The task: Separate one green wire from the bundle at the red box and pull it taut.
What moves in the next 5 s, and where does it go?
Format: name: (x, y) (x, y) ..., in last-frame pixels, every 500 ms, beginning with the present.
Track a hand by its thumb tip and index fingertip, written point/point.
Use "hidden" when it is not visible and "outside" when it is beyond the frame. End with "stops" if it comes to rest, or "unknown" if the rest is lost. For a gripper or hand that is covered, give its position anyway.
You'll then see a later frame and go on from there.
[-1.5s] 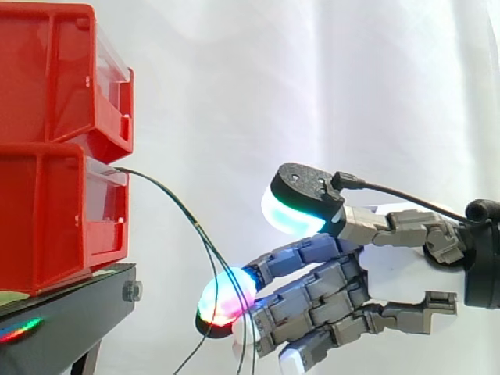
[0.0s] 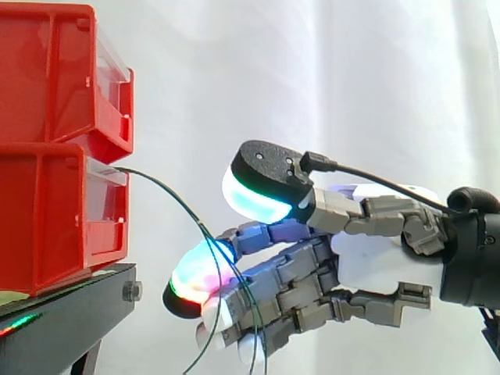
green wire with small marker: (217, 247) (224, 247) (231, 246) (237, 242) (248, 233) (274, 208) (293, 194) (316, 187) (322, 180) (330, 195) (331, 193)
thin green wire: (216, 247) (222, 246) (228, 245) (235, 242) (245, 234) (271, 208) (292, 193) (315, 185) (322, 182) (333, 182) (337, 178)
thin green wire: (210, 247) (218, 246) (226, 245) (232, 241) (241, 231) (259, 201) (270, 186) (278, 168) (280, 159) (286, 167) (286, 165)
five-fingered robot hand: (233, 190)/(190, 273) (222, 189)/(189, 265) (212, 189)/(188, 256) (212, 207)/(197, 263) (219, 192)/(213, 254) (228, 157)/(226, 216) (233, 150)/(232, 195) (236, 136)/(239, 178) (237, 113)/(248, 171) (244, 139)/(258, 180) (247, 138)/(260, 179)

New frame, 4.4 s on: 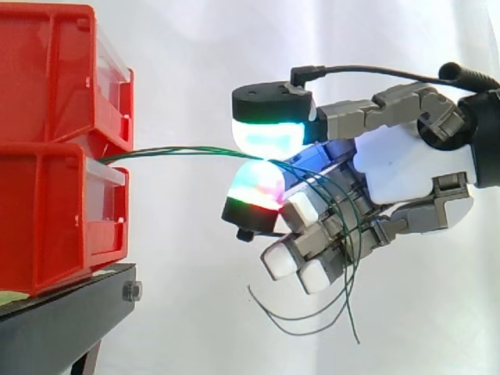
green wire with small marker: (330, 195) (330, 193) (331, 192) (332, 190) (332, 194) (330, 192) (336, 195) (336, 188) (336, 189) (334, 187) (333, 185)
thin green wire: (333, 183) (336, 179) (339, 174) (342, 170) (334, 179) (333, 179) (343, 177) (342, 171) stops
thin green wire: (286, 168) (286, 165) (286, 163) (287, 160) (289, 166) (288, 166) (291, 166) (292, 160) stops
five-fingered robot hand: (244, 139)/(257, 180) (247, 138)/(260, 179) (250, 138)/(263, 178) (253, 137)/(266, 177) (262, 141)/(269, 180) (255, 137)/(269, 180) (257, 145)/(270, 183) (258, 138)/(269, 176) (262, 139)/(271, 175) (262, 135)/(272, 173) (260, 131)/(273, 173)

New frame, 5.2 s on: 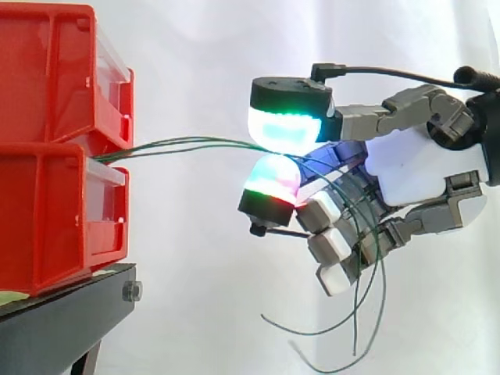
green wire with small marker: (333, 184) (344, 181) (332, 167) (333, 173) (344, 189) (339, 191) (340, 192) (341, 192) (342, 192) (330, 200) (324, 202)
thin green wire: (339, 170) (342, 169) (343, 174) (344, 171) (351, 170) (344, 176) (346, 178) (348, 180) (350, 183) (333, 195) (323, 201)
thin green wire: (291, 157) (291, 152) (296, 155) (297, 158) (298, 160) (296, 161) (297, 164) (298, 168) (299, 171) (303, 187) (307, 196)
five-fingered robot hand: (259, 130)/(273, 173) (261, 127)/(278, 170) (261, 128)/(279, 172) (260, 131)/(280, 174) (263, 134)/(280, 177) (261, 123)/(280, 177) (264, 129)/(281, 179) (268, 136)/(282, 180) (271, 142)/(283, 182) (267, 148)/(278, 197) (263, 151)/(273, 206)

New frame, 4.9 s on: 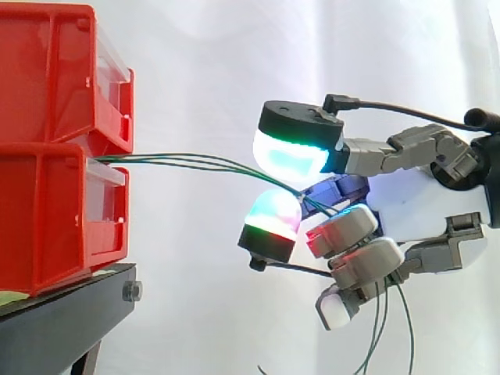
green wire with small marker: (320, 206) (340, 187) (359, 167) (371, 147) (370, 144) (369, 144) (353, 158) (344, 158) (348, 162) (349, 165) (331, 161)
thin green wire: (319, 205) (338, 184) (358, 164) (367, 139) (367, 135) (367, 135) (350, 152) (342, 153) (346, 158) (349, 161) (351, 164)
thin green wire: (306, 199) (311, 181) (316, 162) (317, 141) (318, 140) (319, 141) (316, 138) (315, 141) (318, 150) (319, 157) (319, 157)
five-fingered robot hand: (264, 153)/(274, 209) (259, 143)/(268, 194) (253, 132)/(261, 179) (266, 117)/(279, 161) (271, 112)/(278, 155) (275, 112)/(278, 155) (266, 97)/(284, 152) (269, 95)/(283, 151) (276, 113)/(282, 153) (281, 121)/(281, 155) (268, 96)/(281, 158)

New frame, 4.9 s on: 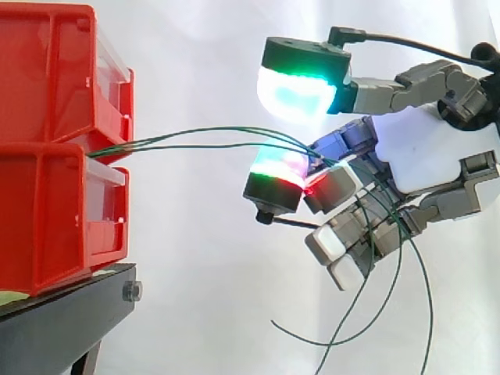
green wire with small marker: (330, 162) (332, 159) (331, 161) (329, 162) (328, 162) (325, 161) (324, 158) (324, 150) (322, 141) (318, 172) (319, 172)
thin green wire: (349, 164) (357, 162) (353, 164) (350, 167) (348, 168) (328, 180) (249, 219) (206, 240) (206, 241) (205, 245) (205, 248)
thin green wire: (319, 157) (320, 155) (319, 155) (318, 155) (318, 155) (317, 155) (316, 150) (316, 142) (316, 135) (298, 172) (301, 173)
five-fingered robot hand: (269, 91)/(280, 158) (267, 114)/(282, 158) (267, 113)/(281, 157) (267, 113)/(280, 156) (267, 114)/(280, 155) (268, 117)/(278, 156) (270, 113)/(280, 153) (271, 107)/(283, 148) (270, 100)/(284, 142) (277, 143)/(291, 182) (277, 142)/(289, 181)

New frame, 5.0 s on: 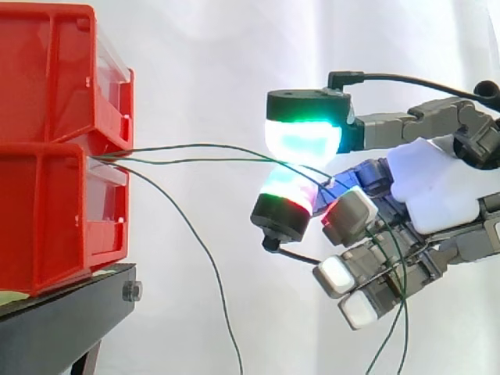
green wire with small marker: (319, 172) (318, 169) (318, 171) (319, 176) (320, 178) (316, 178) (314, 177) (316, 177) (320, 176) (325, 173) (329, 166)
thin green wire: (301, 173) (289, 194) (290, 196) (293, 194) (272, 212) (241, 220) (237, 220) (237, 220) (232, 222) (228, 223) (228, 223)
five-fingered robot hand: (277, 142)/(289, 181) (275, 139)/(288, 177) (276, 142)/(289, 181) (277, 146)/(291, 186) (278, 150)/(292, 189) (278, 152)/(293, 191) (278, 150)/(293, 189) (278, 149)/(291, 188) (278, 147)/(291, 187) (278, 145)/(291, 185) (279, 137)/(291, 179)

